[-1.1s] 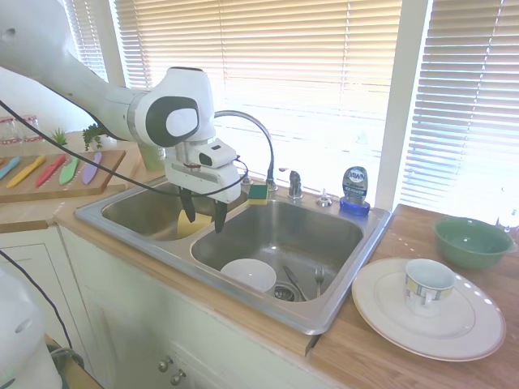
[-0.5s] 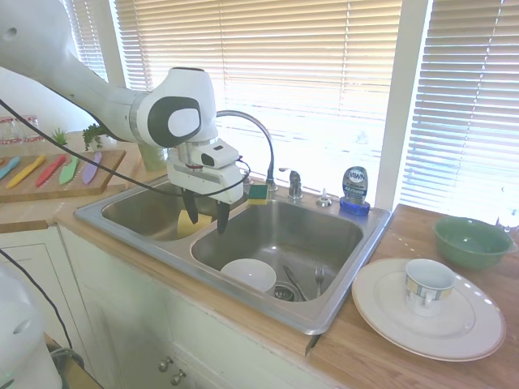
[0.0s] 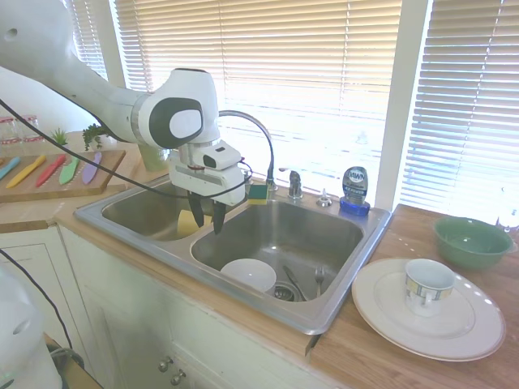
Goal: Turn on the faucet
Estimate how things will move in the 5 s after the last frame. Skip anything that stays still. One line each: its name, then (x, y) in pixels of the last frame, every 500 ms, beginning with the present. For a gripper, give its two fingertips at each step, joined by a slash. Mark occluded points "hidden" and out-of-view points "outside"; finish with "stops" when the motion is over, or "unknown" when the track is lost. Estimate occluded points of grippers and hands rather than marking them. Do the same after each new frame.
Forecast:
gripper: (218, 230)/(202, 223) (216, 229)/(210, 226) (243, 204)/(243, 204) (265, 189)/(265, 189) (275, 176)/(275, 176) (279, 160)/(279, 160) (274, 165)/(274, 165) (269, 186)/(269, 186) (279, 184)/(279, 184) (290, 173)/(290, 173) (295, 164)/(295, 164)

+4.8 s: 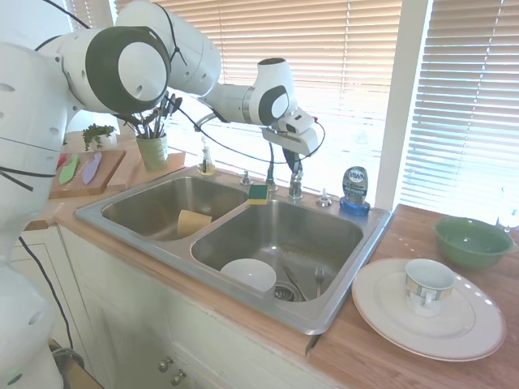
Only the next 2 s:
gripper: (294, 167)/(294, 167) (293, 169)/(293, 169) (265, 189)/(265, 189) (227, 205)/(227, 205) (191, 236)/(191, 236)

